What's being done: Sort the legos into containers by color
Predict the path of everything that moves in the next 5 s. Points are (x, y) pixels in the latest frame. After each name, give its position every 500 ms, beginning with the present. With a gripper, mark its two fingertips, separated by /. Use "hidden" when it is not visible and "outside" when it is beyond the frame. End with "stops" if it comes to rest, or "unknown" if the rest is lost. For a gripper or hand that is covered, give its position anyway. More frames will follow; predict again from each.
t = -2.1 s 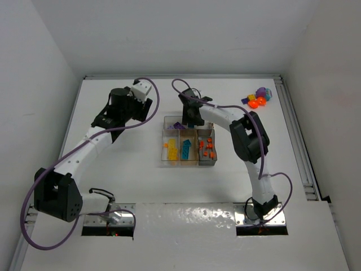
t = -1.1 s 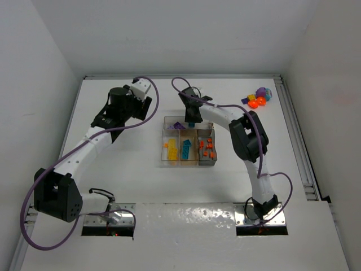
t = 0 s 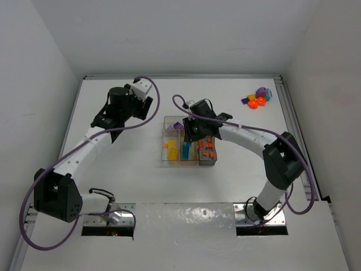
purple curved brick: hidden hidden (161, 119) (162, 117) (167, 113) (182, 105) (193, 112) (195, 118) (195, 122) (194, 125) (194, 126)
yellow brick with black stripes: hidden hidden (156, 121) (157, 121) (156, 120) (155, 121) (152, 119) (152, 120) (155, 122) (157, 125) (161, 135)
robot's left gripper: (137, 99)/(149, 106) (144, 104)/(154, 113) (157, 113)/(161, 127) (158, 112)/(162, 127) (158, 109)/(162, 124) (155, 113)/(160, 127) (151, 112)/(157, 124) (150, 111)/(157, 122) (149, 110)/(157, 122) (154, 114)/(160, 126) (164, 133)/(167, 145)
robot's right gripper: (186, 139)/(190, 138) (178, 134)/(189, 129) (164, 111)/(172, 107) (160, 114)/(165, 111) (159, 115)/(161, 115) (171, 111)/(174, 111) (196, 109)/(200, 111) (198, 115)/(201, 119) (195, 118)/(202, 125) (190, 112)/(199, 116) (188, 107)/(198, 108)

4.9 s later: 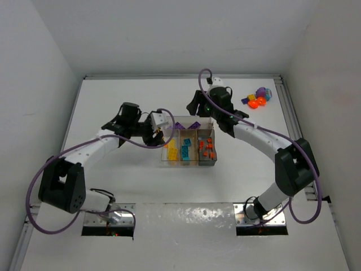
yellow brick with black stripes: (160, 134) (165, 138) (165, 141) stops
robot's left gripper: (162, 130)/(165, 142) (168, 138)/(169, 150) (170, 137)/(172, 149) (170, 134)/(172, 151) (162, 115)/(170, 130) (135, 116)/(152, 120) (125, 117)/(143, 119) (121, 118)/(139, 119) (121, 116)/(139, 117) stops
robot's right gripper: (188, 107)/(198, 107) (194, 114)/(204, 113) (195, 113)/(206, 113) (196, 114)/(207, 113) (201, 116)/(217, 114) (211, 112)/(231, 112) (251, 101)/(254, 103) (252, 96)/(264, 104) (250, 105)/(260, 112) (251, 104)/(259, 110) (254, 106)/(258, 108)

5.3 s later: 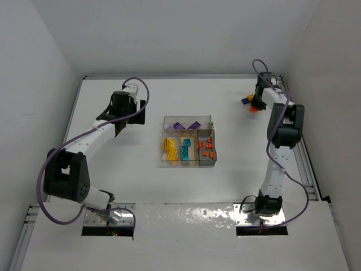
round orange piece: (254, 108) (242, 115) (215, 127) (206, 146) (206, 150) stops
tiny orange piece: hidden hidden hidden (258, 112) (258, 112) (258, 112) (258, 112) (258, 112) (256, 114) (235, 123) (209, 138)
robot's left gripper: (125, 115)/(143, 117) (126, 115)/(143, 117) (124, 123)/(142, 124) (123, 123)/(141, 124) (120, 122)/(138, 122) (112, 119)/(131, 120) (113, 120)/(131, 121) (113, 121)/(132, 122) (113, 121)/(132, 122) (113, 120)/(132, 122) (116, 120)/(135, 122)
robot's right gripper: (256, 109)/(257, 110) (247, 109)/(249, 109) (214, 127)/(216, 127) (203, 140)/(208, 138) (223, 110)/(226, 111) (245, 113)/(247, 114) (256, 109)/(263, 113) (254, 110)/(260, 115) (258, 112)/(259, 113) (225, 110)/(225, 110) (204, 138)/(205, 138)

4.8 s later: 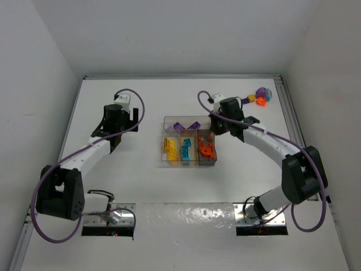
tiny orange piece: (212, 132) (205, 145) (206, 147) (206, 147) (206, 147) (206, 147) (206, 147) (206, 147) (206, 147) (206, 147) hidden
round orange piece: (261, 101) (261, 101) (261, 101) hidden (260, 102) (260, 102) (258, 104) (250, 108) (213, 118) (207, 138) (205, 139)
robot's right gripper: (212, 127)/(212, 127) (201, 142)/(208, 139) (211, 115)/(211, 115) (254, 106)/(264, 114) (260, 101)/(263, 108) (261, 102)/(263, 108) (262, 102)/(262, 102) (259, 105)/(259, 105) (214, 115)/(214, 115) (210, 134)/(210, 134) (205, 138)/(216, 134)

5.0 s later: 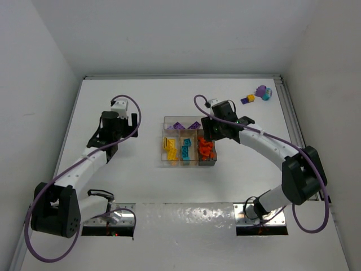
dark purple flat brick: (245, 100) (246, 100) (247, 100) (247, 99) (246, 98) (232, 98) (192, 100) (178, 111) (177, 113) (176, 113) (173, 113)
small yellow brick: (250, 98) (251, 98) (252, 98) (252, 97) (251, 97) (237, 96) (197, 96) (183, 107) (181, 109) (181, 108) (186, 104)
robot's left gripper: (117, 124)/(135, 125) (117, 127)/(135, 128) (117, 126)/(136, 127) (117, 124)/(135, 125) (117, 122)/(135, 124) (125, 119)/(139, 123) (153, 109)/(164, 127) (167, 104)/(174, 123) (172, 106)/(177, 123) (175, 111)/(178, 118) (167, 113)/(171, 119)
robot's right gripper: (205, 138)/(216, 134) (229, 103)/(237, 103) (245, 101)/(256, 102) (248, 98)/(258, 98) (248, 97)/(254, 97) (246, 98)/(251, 98) (197, 91)/(203, 89) (182, 110)/(187, 109) (180, 111)/(185, 110) (179, 110)/(184, 109) (187, 103)/(193, 102)

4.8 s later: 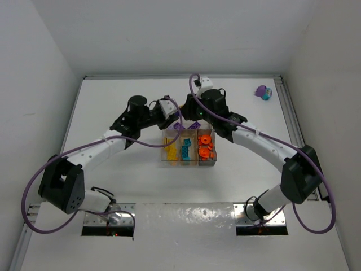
dark purple flat brick: (177, 113) (165, 112) (151, 102) (140, 95) (161, 105) (178, 117) (176, 125) (173, 127) stops
small yellow brick: (182, 108) (196, 94) (183, 119) (173, 137) stops
robot's left gripper: (174, 110)/(177, 117) (159, 112)/(164, 116) (137, 98)/(143, 99) (136, 98)/(142, 99) (155, 107)/(160, 110) (175, 121)/(179, 124) (175, 120)/(182, 126) (178, 102)/(185, 109) (163, 105)/(171, 115) (159, 110)/(168, 118) (156, 111)/(165, 119)
robot's right gripper: (181, 109)/(186, 108) (194, 97)/(200, 95) (168, 138)/(172, 134) (166, 140)/(177, 132) (179, 115)/(194, 109) (205, 113)/(222, 109) (207, 114)/(224, 110) (221, 110)/(223, 110) (248, 78)/(266, 83) (269, 85)/(273, 88) (261, 84)/(269, 88)

